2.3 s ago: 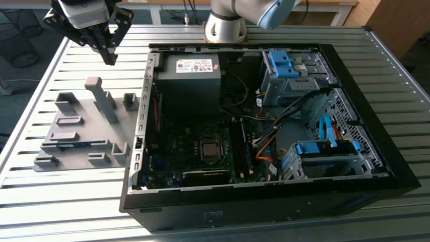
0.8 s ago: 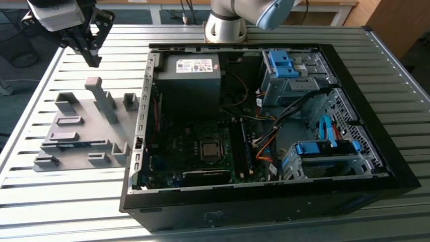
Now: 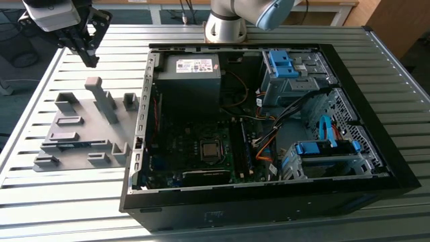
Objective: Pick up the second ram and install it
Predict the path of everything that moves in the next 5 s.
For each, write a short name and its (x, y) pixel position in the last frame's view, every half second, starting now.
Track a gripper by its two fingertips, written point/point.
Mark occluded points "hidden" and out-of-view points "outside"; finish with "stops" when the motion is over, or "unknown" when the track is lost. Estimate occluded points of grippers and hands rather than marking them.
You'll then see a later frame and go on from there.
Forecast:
gripper: (95, 66)/(95, 66) (95, 66)/(95, 66) (95, 66)/(95, 66) (95, 66)/(94, 66) (92, 66)/(92, 66) (89, 66)/(89, 66) (86, 66)/(86, 66) (83, 66)/(83, 66) (81, 66)/(80, 66) (78, 66)/(77, 66) (74, 66)/(74, 66)

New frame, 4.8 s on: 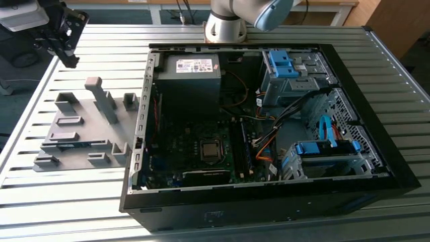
gripper: (76, 66)/(75, 66) (70, 66)/(70, 66) (61, 66)/(61, 66) (55, 67)/(55, 67) stops

